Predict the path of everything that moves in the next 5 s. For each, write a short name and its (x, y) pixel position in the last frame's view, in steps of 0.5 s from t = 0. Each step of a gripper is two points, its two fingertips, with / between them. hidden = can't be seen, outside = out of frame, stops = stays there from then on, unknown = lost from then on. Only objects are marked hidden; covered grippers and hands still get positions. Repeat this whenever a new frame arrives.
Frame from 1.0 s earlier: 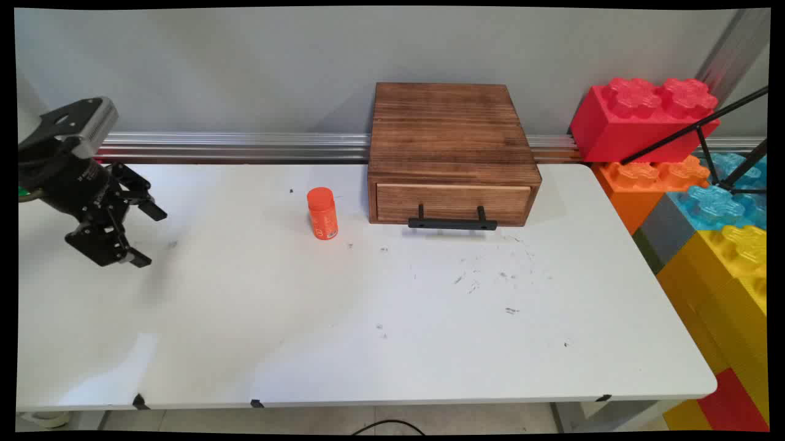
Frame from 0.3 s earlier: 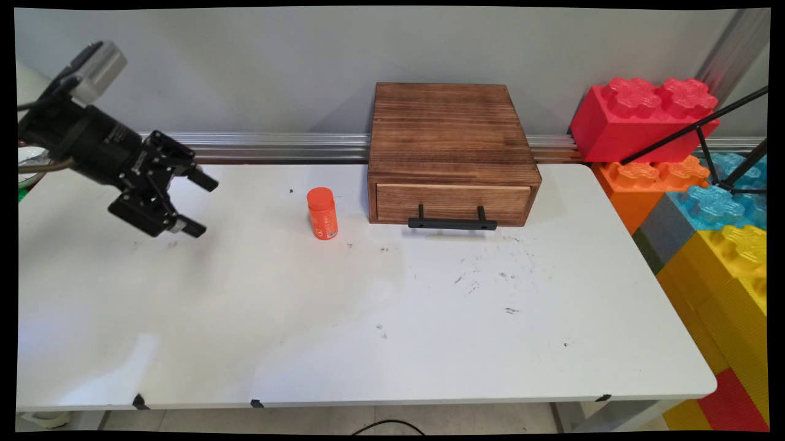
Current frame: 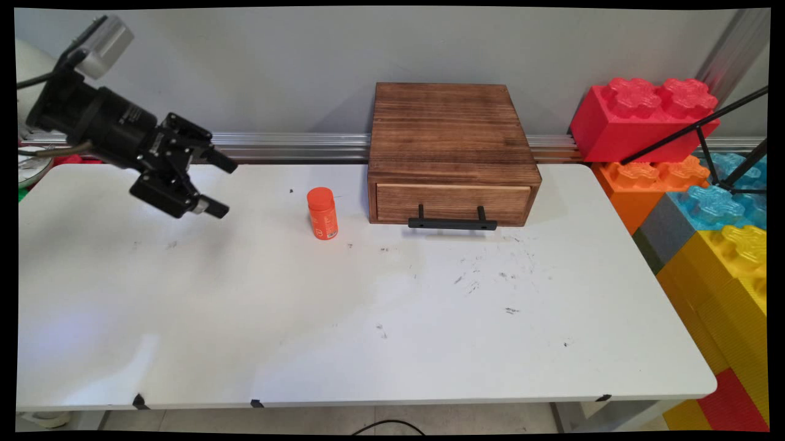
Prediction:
black two-finger gripper: (226, 212)/(234, 168) (283, 188)/(284, 145) (362, 178)/(354, 136) (421, 199)/(410, 155) (445, 220)/(439, 178) (447, 233)/(443, 194) (448, 240)/(443, 206) (448, 243)/(444, 210) (449, 246)/(445, 214) (449, 247)/(446, 218) (450, 240)/(448, 222)

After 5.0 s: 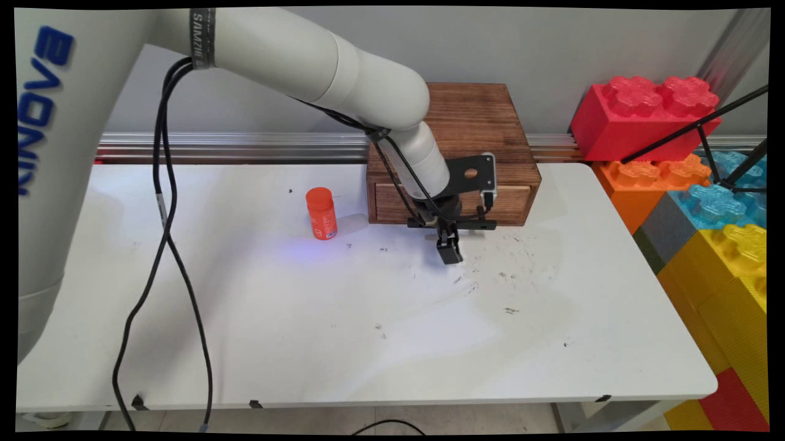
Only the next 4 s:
wooden drawer with black handle: (449, 156) (449, 156) (450, 161) (451, 172) (454, 190) (456, 209) (457, 227) (459, 238) (460, 245)
green and orange snack packet: hidden hidden hidden hidden (453, 183) (454, 200) (455, 213) (456, 223) (456, 229)
flat blue box: hidden hidden hidden (457, 198) (460, 216) (462, 235) (465, 252) (466, 265) (466, 272)
black two-finger gripper: (450, 240)/(448, 222) (451, 231)/(450, 223) (451, 238)/(450, 230) (453, 253)/(451, 245) (455, 277)/(454, 269) (457, 303)/(456, 296) (459, 326)/(457, 318) (461, 342)/(460, 335) (462, 350)/(461, 343)

